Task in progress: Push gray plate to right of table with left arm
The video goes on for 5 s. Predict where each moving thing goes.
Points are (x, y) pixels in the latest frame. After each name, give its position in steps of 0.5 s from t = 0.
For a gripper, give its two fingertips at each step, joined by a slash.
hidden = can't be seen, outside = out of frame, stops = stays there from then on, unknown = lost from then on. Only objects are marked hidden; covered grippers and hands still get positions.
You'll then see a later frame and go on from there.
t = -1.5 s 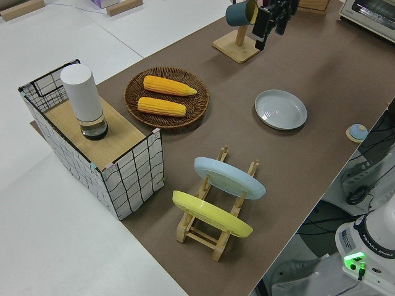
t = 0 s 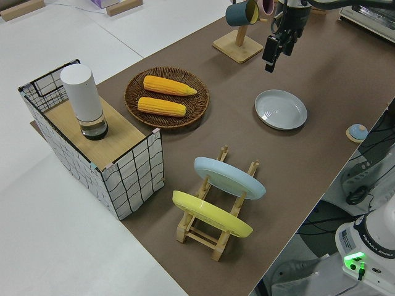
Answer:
gray plate: (281, 110) (281, 110) (281, 110) (281, 110) (281, 110) (281, 110) (281, 110) (281, 110) (285, 106) (292, 100) (298, 94)
black robot gripper: (269, 71)/(287, 55) (267, 88)/(285, 72) (266, 105)/(284, 88) (265, 117)/(283, 100) (264, 128)/(282, 112) (264, 129)/(282, 112) (265, 129)/(282, 113) (267, 127)/(276, 119) (274, 122)/(278, 118) (282, 115)/(285, 112) (290, 109)/(292, 106)

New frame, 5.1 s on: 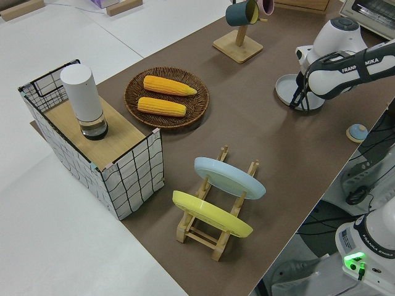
gray plate: (300, 92) (314, 80) (328, 68) (333, 63) (337, 58) stops
black robot gripper: (292, 107)/(294, 104) (308, 95)/(310, 92) (323, 83)/(326, 80) (329, 77)/(331, 74) (333, 72)/(336, 69) (327, 73)/(334, 65) (322, 73)/(332, 62) (311, 73)/(324, 60) (294, 72)/(308, 59) (277, 72)/(292, 57) (262, 74)/(281, 58)

